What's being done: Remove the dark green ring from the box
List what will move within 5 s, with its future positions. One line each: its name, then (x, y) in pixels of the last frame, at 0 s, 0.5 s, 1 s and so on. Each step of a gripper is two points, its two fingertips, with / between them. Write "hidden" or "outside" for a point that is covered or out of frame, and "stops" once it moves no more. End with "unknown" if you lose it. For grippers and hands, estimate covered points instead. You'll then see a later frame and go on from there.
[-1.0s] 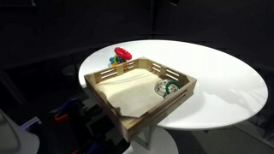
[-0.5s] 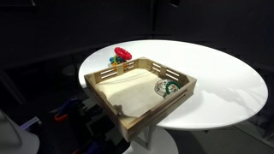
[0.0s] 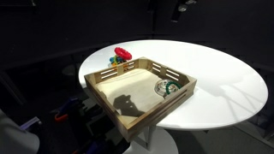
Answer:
dark green ring: (173, 89) (173, 89) (173, 89) (173, 89) (173, 89) (172, 88) (173, 88) (171, 88) (168, 82) (163, 70) (159, 58)
gripper: (173, 21)/(151, 13) (175, 46)/(153, 38) (173, 73)/(153, 62) (170, 83)/(152, 71) (169, 85)/(151, 73) (176, 87)/(158, 75) (175, 89)/(158, 77) (170, 89)/(161, 83) (167, 85)/(164, 84) (165, 74)/(163, 72) (159, 57)/(156, 56)

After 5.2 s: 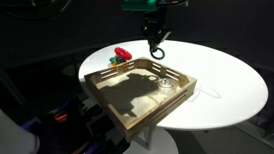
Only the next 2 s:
dark green ring: (158, 53) (146, 46) (139, 44) (147, 51) (152, 50)
gripper: (155, 52)/(152, 52) (143, 44)/(141, 43) (133, 41)/(129, 40) (135, 40)/(122, 36) (137, 37)/(122, 33)

